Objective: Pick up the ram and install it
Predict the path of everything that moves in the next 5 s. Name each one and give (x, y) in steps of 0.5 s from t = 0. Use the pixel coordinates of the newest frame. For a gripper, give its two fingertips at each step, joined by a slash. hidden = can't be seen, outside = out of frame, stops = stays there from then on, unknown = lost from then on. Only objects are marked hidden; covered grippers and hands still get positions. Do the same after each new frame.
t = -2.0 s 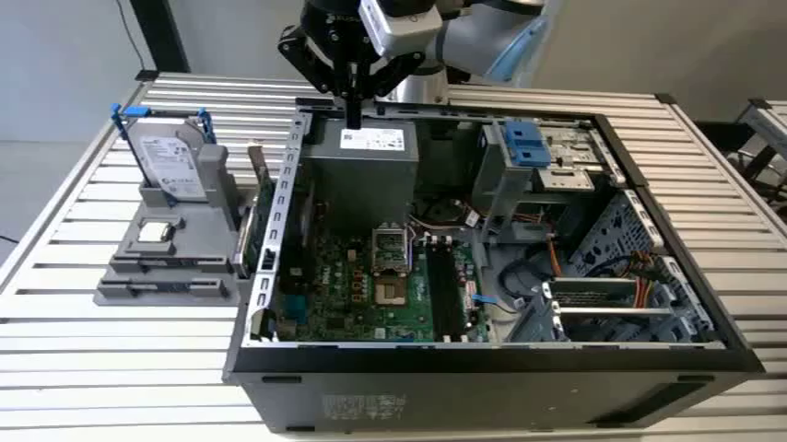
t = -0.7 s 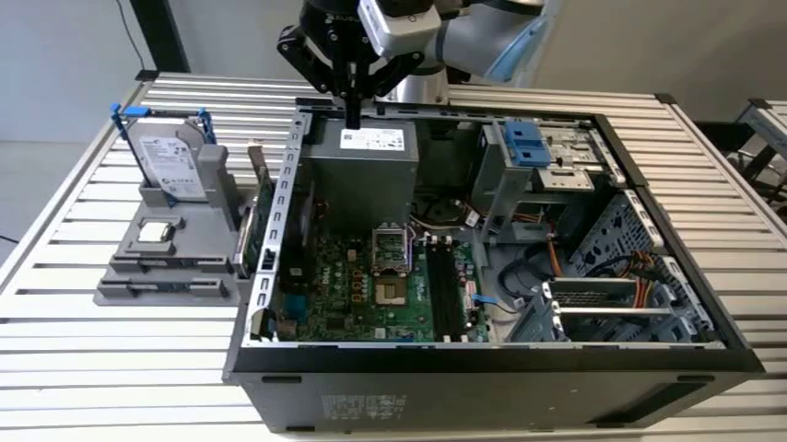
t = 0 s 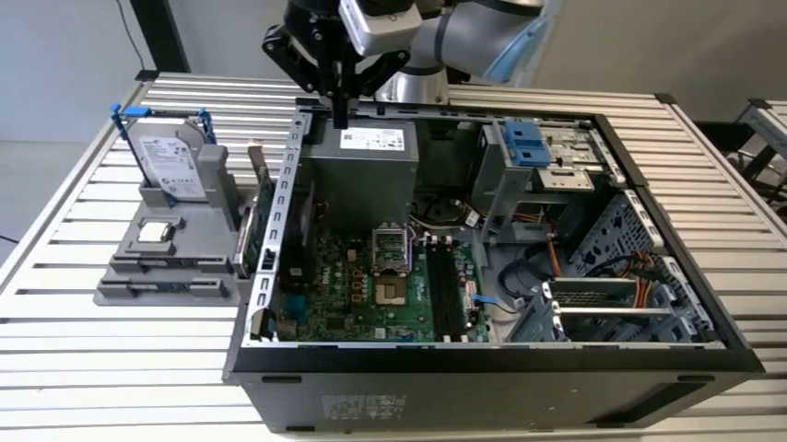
gripper: (343, 124)/(343, 124) (332, 123)/(332, 123) (325, 123)/(325, 123) (322, 123)/(322, 123) (320, 123)/(320, 123) (315, 123)/(315, 123) (308, 123)/(308, 123) (300, 122)/(300, 122) (292, 122)/(292, 122) (284, 122)/(284, 122) (275, 122)/(275, 122)

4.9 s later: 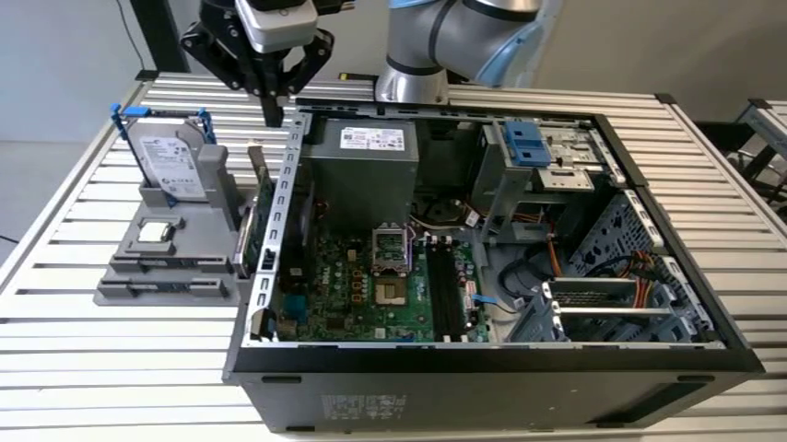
gripper: (277, 122)/(277, 122) (269, 121)/(269, 121) (262, 121)/(262, 121) (254, 121)/(254, 121) (246, 121)/(246, 121) (235, 120)/(235, 120) (224, 120)/(224, 120) (216, 120)/(216, 120) (210, 119)/(210, 119) (200, 119)/(200, 119) (189, 119)/(189, 119)

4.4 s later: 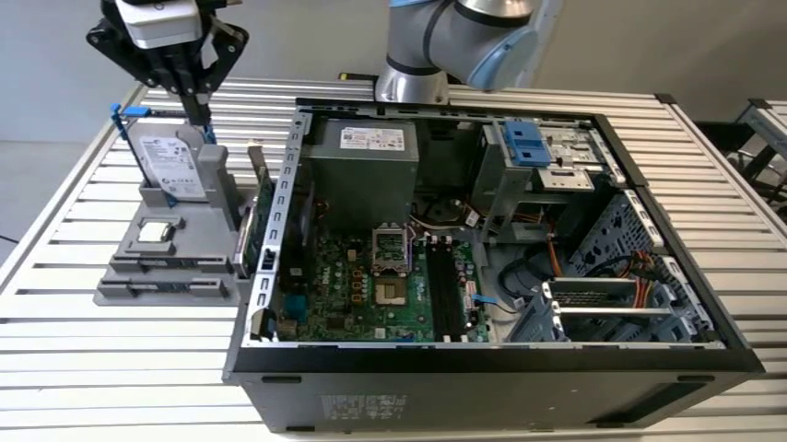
gripper: (202, 119)/(202, 119) (191, 119)/(191, 119) (181, 119)/(181, 119) (169, 118)/(169, 118) (156, 118)/(156, 118) (144, 117)/(144, 117) (137, 117)/(137, 117) (129, 117)/(129, 117) (120, 116)/(120, 116) (113, 116)/(113, 116) (113, 116)/(113, 116)

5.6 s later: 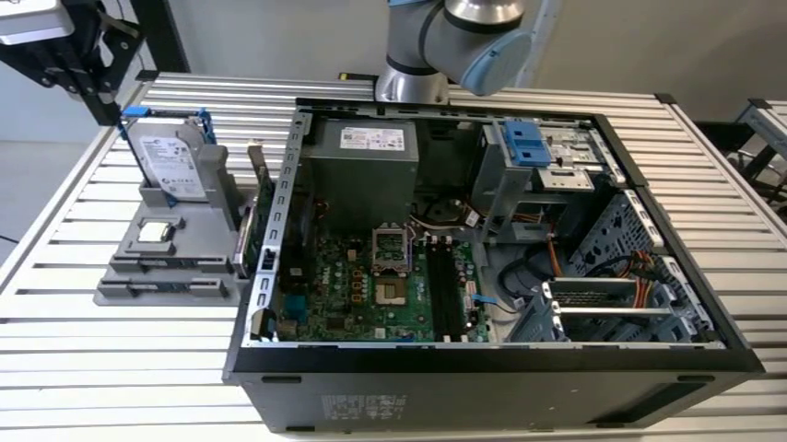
gripper: (111, 119)/(111, 119) (106, 126)/(106, 126) (100, 136)/(100, 136) (96, 143)/(96, 143) (92, 149)/(92, 149) (88, 156)/(88, 156) stops

